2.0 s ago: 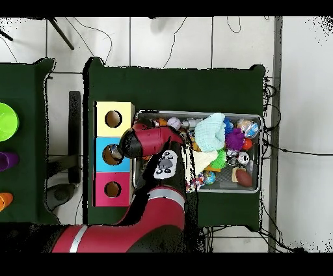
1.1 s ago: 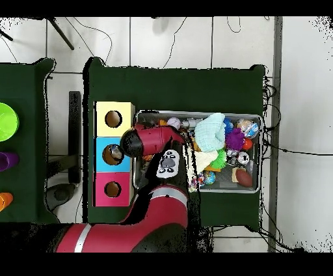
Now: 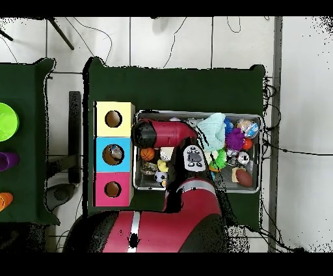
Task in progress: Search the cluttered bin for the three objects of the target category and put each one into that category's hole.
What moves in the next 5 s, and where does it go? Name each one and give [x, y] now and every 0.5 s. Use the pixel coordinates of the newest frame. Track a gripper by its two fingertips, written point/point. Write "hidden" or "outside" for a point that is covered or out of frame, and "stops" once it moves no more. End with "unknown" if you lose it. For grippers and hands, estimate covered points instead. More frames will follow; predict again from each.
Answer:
gripper: [149, 122]/[158, 124] [149, 122]/[158, 123] [148, 124]/[157, 126] [147, 126]/[156, 128] [149, 128]/[154, 129] [149, 128]/[154, 129] [148, 129]/[153, 130] [147, 129]/[153, 130] [147, 125]/[152, 126] [146, 122]/[152, 123] [144, 124]/[150, 125]

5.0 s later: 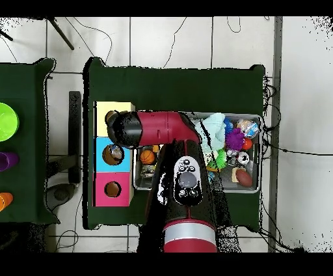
gripper: [144, 124]/[150, 125] [137, 128]/[143, 129] [133, 132]/[140, 132] [135, 130]/[142, 131] [135, 130]/[142, 130] [132, 133]/[139, 134] [129, 138]/[136, 138] [124, 141]/[131, 141] [120, 142]/[127, 143] [118, 143]/[125, 143] [115, 142]/[121, 142]

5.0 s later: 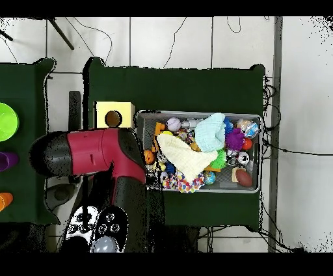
gripper: [115, 142]/[121, 142] [113, 141]/[120, 141] [113, 140]/[120, 141] [113, 141]/[120, 142] [113, 142]/[119, 143] [111, 142]/[117, 143] [109, 143]/[116, 143] [109, 145]/[116, 145] [109, 145]/[116, 145] [109, 143]/[115, 144] [107, 142]/[113, 142]

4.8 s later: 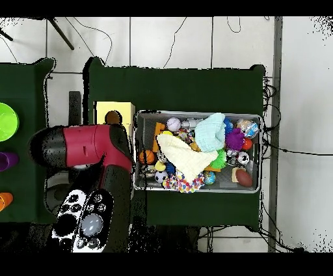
gripper: [108, 142]/[114, 143] [106, 141]/[113, 142] [106, 139]/[112, 140] [105, 132]/[111, 133] [105, 131]/[111, 131] [105, 131]/[111, 132] [105, 133]/[112, 133] [108, 138]/[114, 139] [110, 141]/[116, 141] [112, 140]/[118, 141] [113, 141]/[119, 141]

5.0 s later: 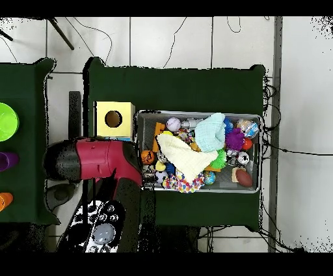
gripper: [113, 140]/[119, 141] [114, 140]/[120, 141] [114, 141]/[120, 142] [115, 143]/[121, 144] [115, 143]/[121, 144] [113, 143]/[123, 144] [113, 143]/[124, 145] [113, 142]/[124, 144] [129, 142]/[140, 144] [175, 138]/[186, 142] [194, 139]/[206, 143]

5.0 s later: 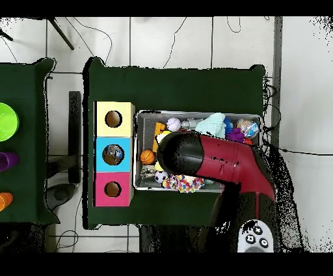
gripper: [195, 138]/[206, 143] [196, 135]/[207, 139] [200, 133]/[211, 136] [202, 132]/[213, 135] [202, 133]/[214, 135] [207, 135]/[218, 136] [209, 133]/[220, 134] [211, 132]/[222, 132] [212, 124]/[223, 122] [213, 111]/[224, 109] [211, 109]/[222, 106]

